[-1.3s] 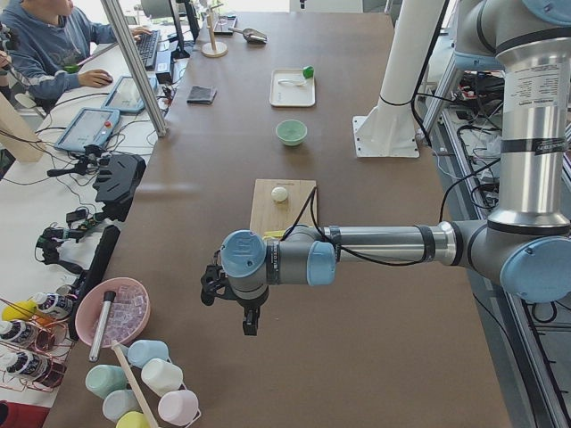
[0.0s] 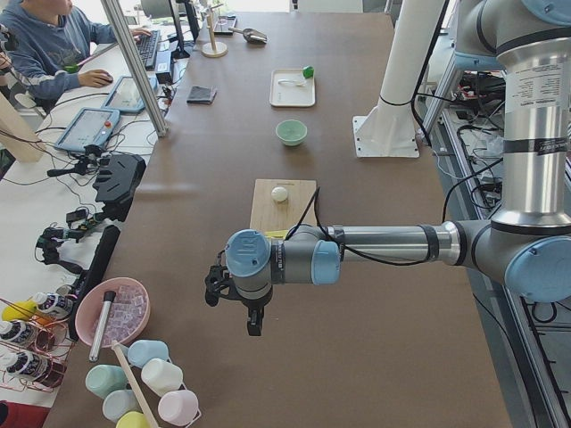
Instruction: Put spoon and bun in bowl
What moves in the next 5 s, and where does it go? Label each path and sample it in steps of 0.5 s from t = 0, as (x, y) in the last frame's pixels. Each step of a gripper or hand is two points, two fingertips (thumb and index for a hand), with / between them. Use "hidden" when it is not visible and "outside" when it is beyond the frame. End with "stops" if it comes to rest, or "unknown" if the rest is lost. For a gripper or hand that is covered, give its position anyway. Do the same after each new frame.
robot's left gripper: (258, 327)/(262, 293) (259, 326)/(262, 292) (259, 308)/(261, 276) (263, 286)/(262, 257) (260, 259)/(260, 234) (254, 242)/(256, 219) stops
robot's right gripper: (293, 8)/outside (291, 11)/(293, 2) (290, 17)/(291, 8) (288, 29)/(290, 20) (286, 45)/(289, 36) (286, 62)/(289, 54) (284, 76)/(287, 69) (285, 82)/(288, 74) (286, 83)/(288, 78) (287, 81)/(287, 80) (283, 82)/(284, 82)

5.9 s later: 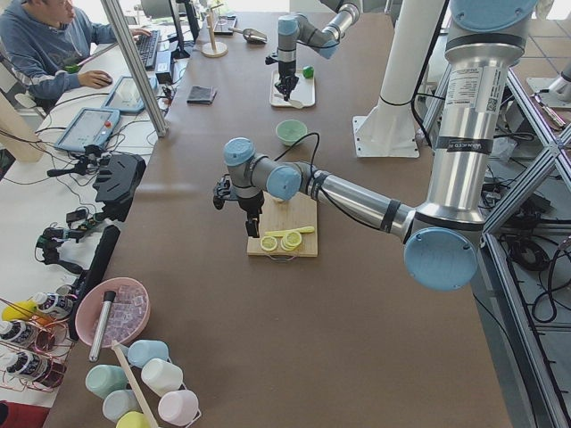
white spoon: (293, 102) (290, 113) (288, 124) (287, 129) (287, 129) (287, 129) (287, 129) (287, 129) hidden hidden hidden
white round bun: hidden hidden hidden hidden (279, 193) (279, 193) (279, 193) (279, 193) (282, 178) (286, 157) (290, 145)
hand on the left: (105, 75)/(113, 79) (105, 75)/(113, 79) (105, 75)/(113, 79) (105, 75)/(113, 79) (106, 74)/(114, 79) (112, 69)/(121, 72) (118, 63)/(128, 66) (108, 71)/(117, 75) (105, 73)/(113, 78) stops
robot's left gripper: (257, 238)/(259, 216) (257, 241)/(260, 219) (258, 240)/(260, 218) (272, 225)/(269, 205) (285, 196)/(280, 178) (289, 192)/(286, 176) (285, 197)/(285, 181) (281, 198)/(281, 184) (281, 189)/(281, 186) (287, 155)/(287, 152) (300, 129)/(299, 128)
robot's right gripper: (284, 101)/(285, 101) (282, 110)/(283, 110) (281, 115)/(283, 114) (278, 103)/(292, 99) (274, 91)/(288, 86) (276, 87)/(288, 81) (275, 86)/(287, 79) (274, 84)/(286, 78) (272, 79)/(284, 73) (270, 68)/(281, 61) (270, 59)/(279, 52)

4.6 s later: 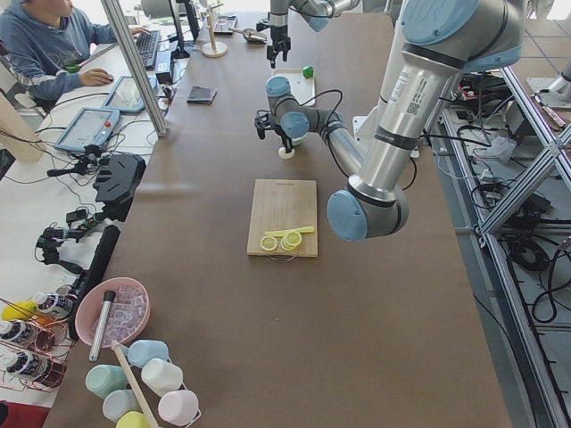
white round bun: (286, 152) (291, 143) (294, 135) stops
hand on the left: (105, 74)/(113, 78) (105, 74)/(113, 78) (105, 74)/(113, 78) (105, 74)/(113, 78) (105, 75)/(114, 79) (102, 73)/(111, 77) (91, 66)/(99, 70) (80, 60)/(88, 62) (76, 63)/(83, 65) (73, 69)/(80, 71) (72, 73)/(78, 75)
hand on the right: (138, 36)/(150, 32) (138, 36)/(150, 32) (138, 36)/(150, 32) (138, 36)/(150, 32) (138, 36)/(150, 32) (135, 36)/(146, 32) (123, 35)/(133, 33) (112, 35)/(120, 33) (105, 40)/(112, 40) (99, 47)/(105, 49) (95, 52)/(100, 55)
robot's left gripper: (292, 147)/(291, 145) (300, 128)/(299, 127) (299, 135)/(296, 127) (271, 167)/(273, 151) (230, 206)/(239, 187) (213, 254)/(224, 229) (222, 275)/(230, 247) (233, 283)/(239, 254) (232, 282)/(239, 253) (230, 280)/(236, 251) (230, 278)/(235, 249)
robot's right gripper: (270, 65)/(281, 59) (270, 58)/(279, 52) (269, 53)/(278, 47) (265, 46)/(272, 38) (262, 35)/(266, 26) (268, 24)/(270, 16) (276, 18)/(279, 9) (278, 17)/(281, 9) (280, 17)/(282, 9) (280, 14)/(281, 6) (277, 13)/(278, 3)

